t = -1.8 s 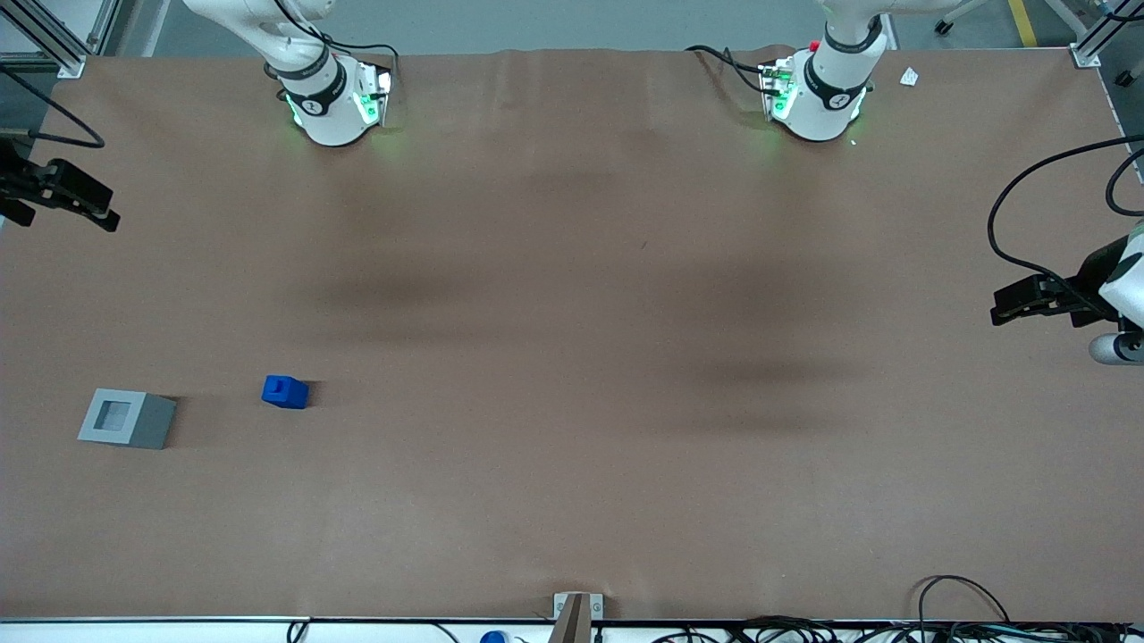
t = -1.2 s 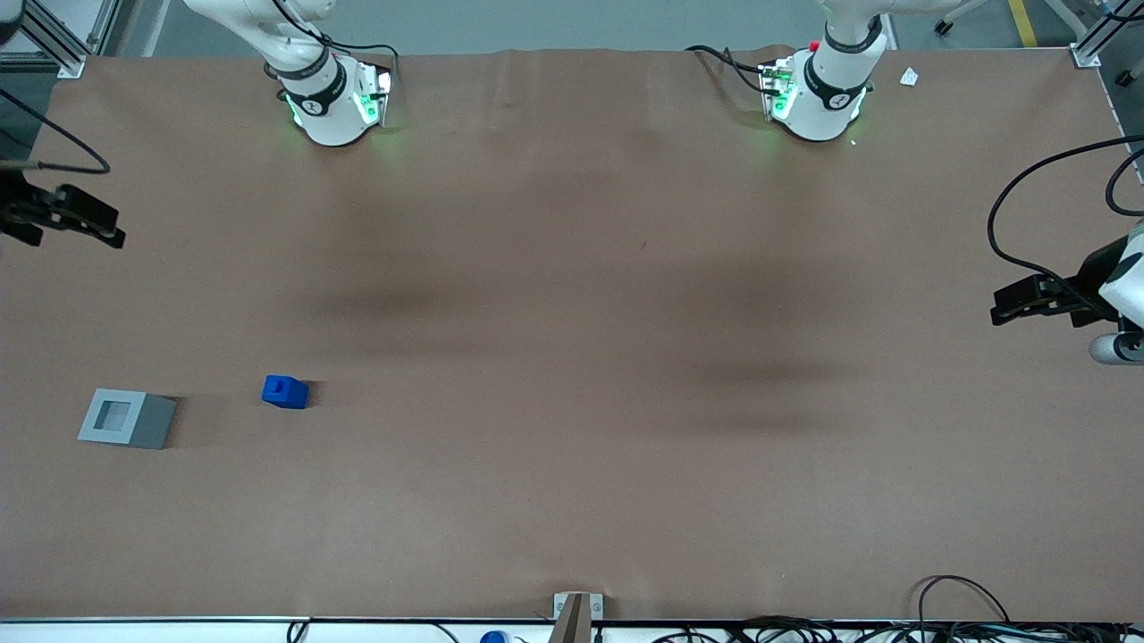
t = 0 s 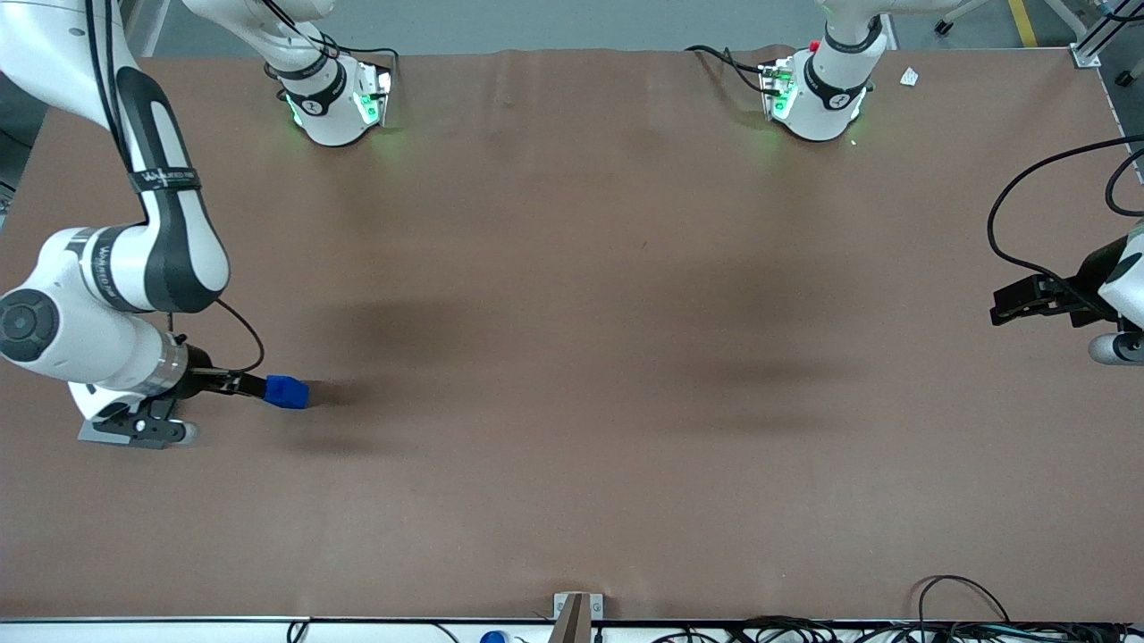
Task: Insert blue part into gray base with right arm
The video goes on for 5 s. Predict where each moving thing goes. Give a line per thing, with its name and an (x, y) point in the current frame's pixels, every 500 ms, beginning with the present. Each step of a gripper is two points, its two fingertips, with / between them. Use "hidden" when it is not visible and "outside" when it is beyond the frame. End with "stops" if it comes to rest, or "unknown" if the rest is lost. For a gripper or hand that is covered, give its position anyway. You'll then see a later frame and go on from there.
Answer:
gripper: (211, 385)/(262, 392) (244, 381)/(296, 386) (241, 384)/(291, 391) (244, 391)/(294, 396) (247, 392)/(295, 394) (245, 387)/(294, 389) (251, 387)/(298, 390) (249, 393)/(295, 393) (249, 394)/(295, 393) stops

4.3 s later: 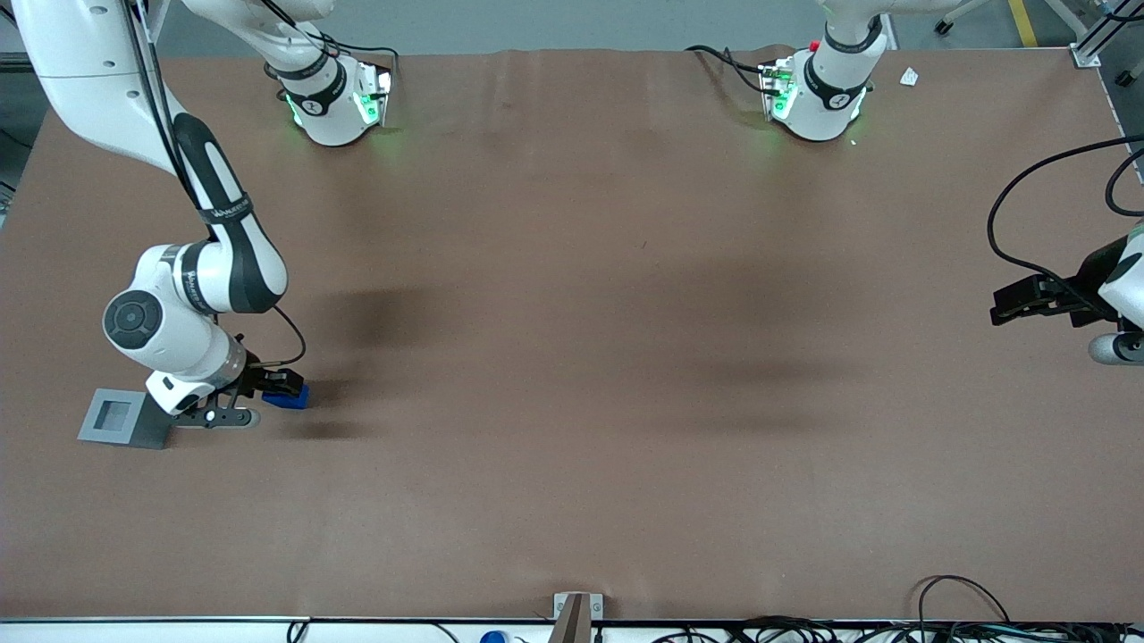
blue part: (284, 391) (284, 391) (284, 391) (274, 392) (217, 397) (169, 401) (122, 405) (95, 408) stops
gripper: (254, 393)/(296, 393) (258, 394)/(297, 393) (262, 395)/(296, 394) (264, 395)/(289, 395) (180, 401)/(206, 406) (99, 401)/(126, 403) (83, 410)/(110, 412) (68, 412)/(96, 414) stops

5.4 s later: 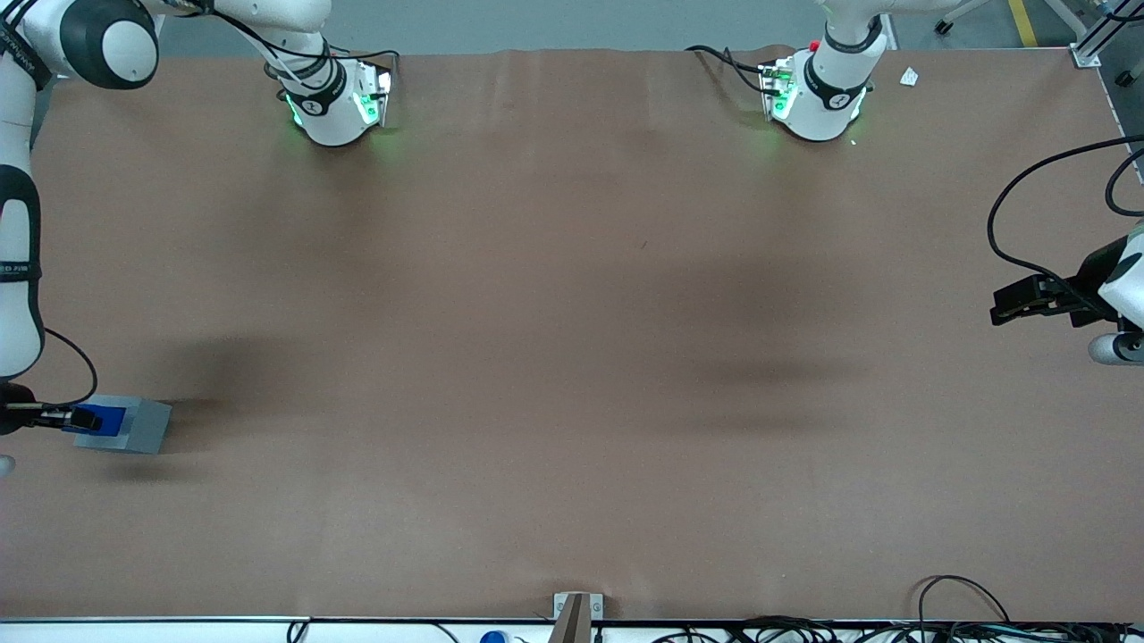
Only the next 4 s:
gripper: (73, 424)/(100, 425) (65, 426)/(104, 428) (60, 421)/(110, 423) (7, 383)/(71, 383) (2, 324)/(75, 322) (46, 267)/(118, 266) (42, 246)/(115, 246) stops

